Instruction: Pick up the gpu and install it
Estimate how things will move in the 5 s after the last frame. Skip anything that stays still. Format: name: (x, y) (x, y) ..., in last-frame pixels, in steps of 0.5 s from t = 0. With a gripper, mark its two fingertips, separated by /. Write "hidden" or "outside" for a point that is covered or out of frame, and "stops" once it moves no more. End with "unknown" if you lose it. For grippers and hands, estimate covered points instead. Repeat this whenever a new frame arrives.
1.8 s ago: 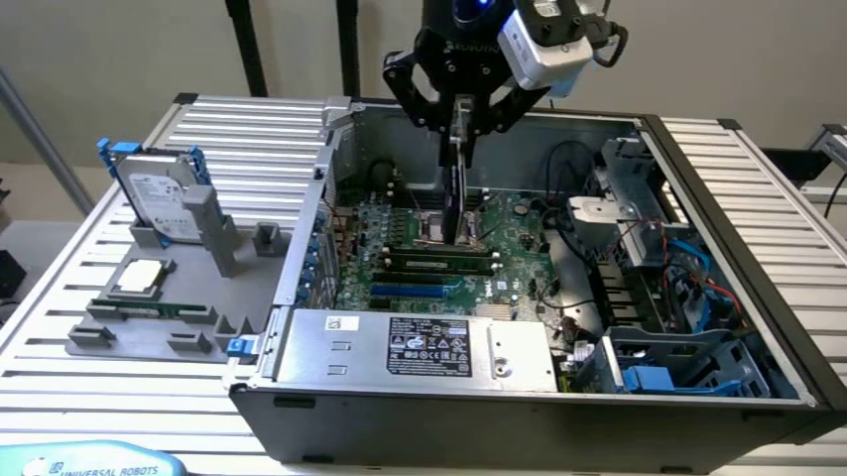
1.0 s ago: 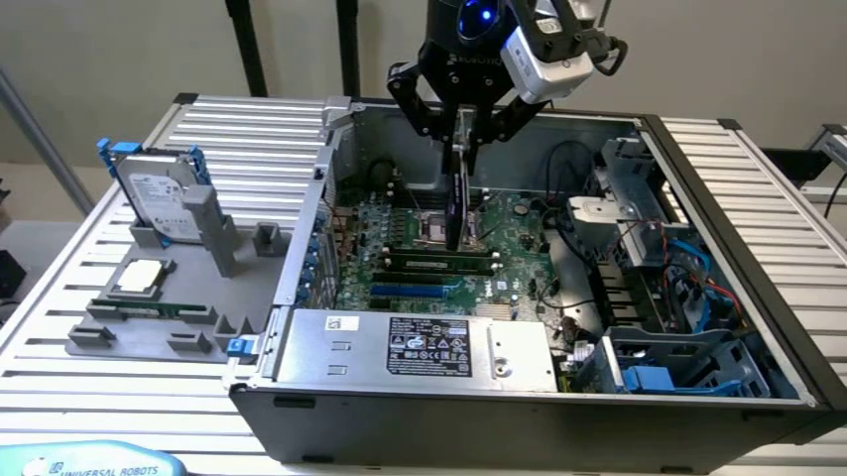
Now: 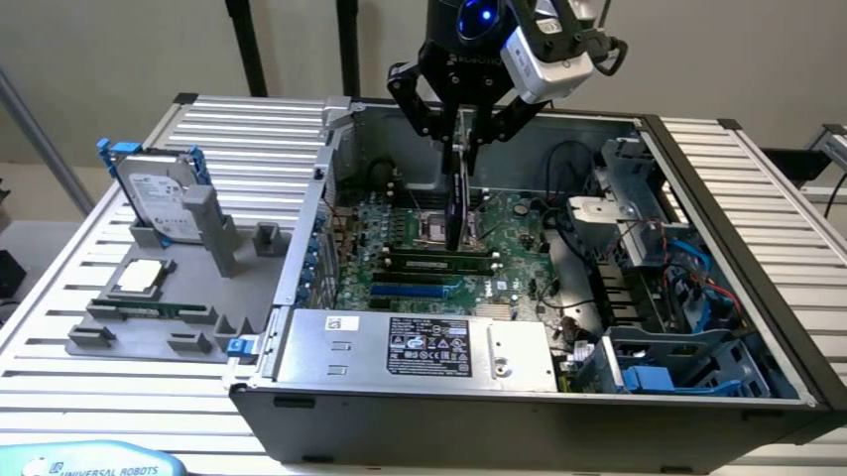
gripper: (466, 170)/(449, 169) (466, 170)/(448, 169) (465, 172)/(447, 172) (464, 173)/(446, 174) (463, 175)/(446, 177) (462, 176)/(446, 179) (461, 178)/(445, 182) (460, 179)/(445, 184) (458, 181)/(445, 187) stops

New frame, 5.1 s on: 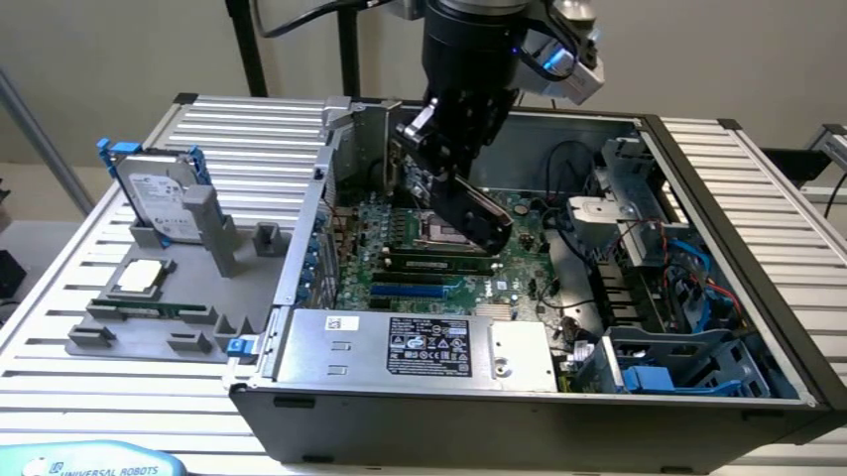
black graphics card: (451, 201) (451, 202) (450, 203) (449, 204) (449, 205) (448, 208) (446, 212) (445, 215) (441, 221) (436, 229) (432, 237)
gripper: (455, 185)/(444, 193) (454, 188)/(444, 196) (454, 190)/(445, 199) (455, 192)/(447, 202) (455, 193)/(450, 204) (457, 195)/(452, 205) (455, 198)/(452, 210) (453, 204)/(451, 215) (449, 211)/(448, 223) (444, 220)/(443, 231) (440, 230)/(438, 242)

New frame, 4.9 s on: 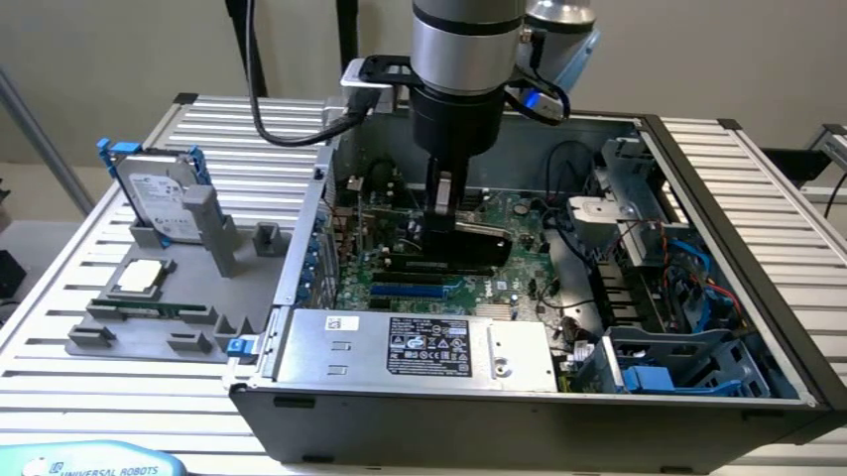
black graphics card: (433, 235) (427, 244) (421, 252) (415, 257) (410, 261) (408, 262) (406, 262) stops
gripper: (441, 228)/(439, 240) (434, 237)/(432, 249) (426, 245)/(424, 257) (417, 250)/(415, 262) (416, 253)/(415, 265) (415, 254)/(413, 266) (413, 253)/(411, 265) (411, 253)/(409, 265) stops

